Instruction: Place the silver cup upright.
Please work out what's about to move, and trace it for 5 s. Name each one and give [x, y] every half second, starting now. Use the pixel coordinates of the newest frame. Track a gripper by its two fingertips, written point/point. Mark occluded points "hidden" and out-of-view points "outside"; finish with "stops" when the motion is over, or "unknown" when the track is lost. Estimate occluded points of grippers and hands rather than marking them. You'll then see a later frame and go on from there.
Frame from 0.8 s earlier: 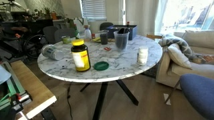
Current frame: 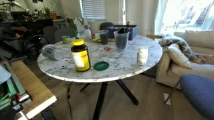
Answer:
silver cup: [52, 52] [52, 52] [52, 52] [52, 52] [52, 52] [52, 52] [52, 53] [52, 52] [52, 48] [52, 44] [55, 39]
gripper: [41, 1]/[36, 3] [31, 19]/[27, 21] [36, 20]/[32, 22] [41, 32]/[36, 36] [42, 36]/[38, 41] [46, 39]/[43, 46] [47, 41]/[43, 48] [52, 46]/[49, 52] [54, 47]/[53, 49] [55, 41]/[55, 41] [56, 39]/[56, 39]

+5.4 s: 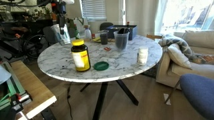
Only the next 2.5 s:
silver cup: [61, 34] [66, 33] [69, 32] [75, 34] [77, 38] [79, 42]
gripper: [62, 34]/[62, 34] [69, 33]/[68, 33] [68, 33]/[68, 33] [78, 35]/[78, 35] [79, 42]/[79, 42] [80, 44]/[80, 42]

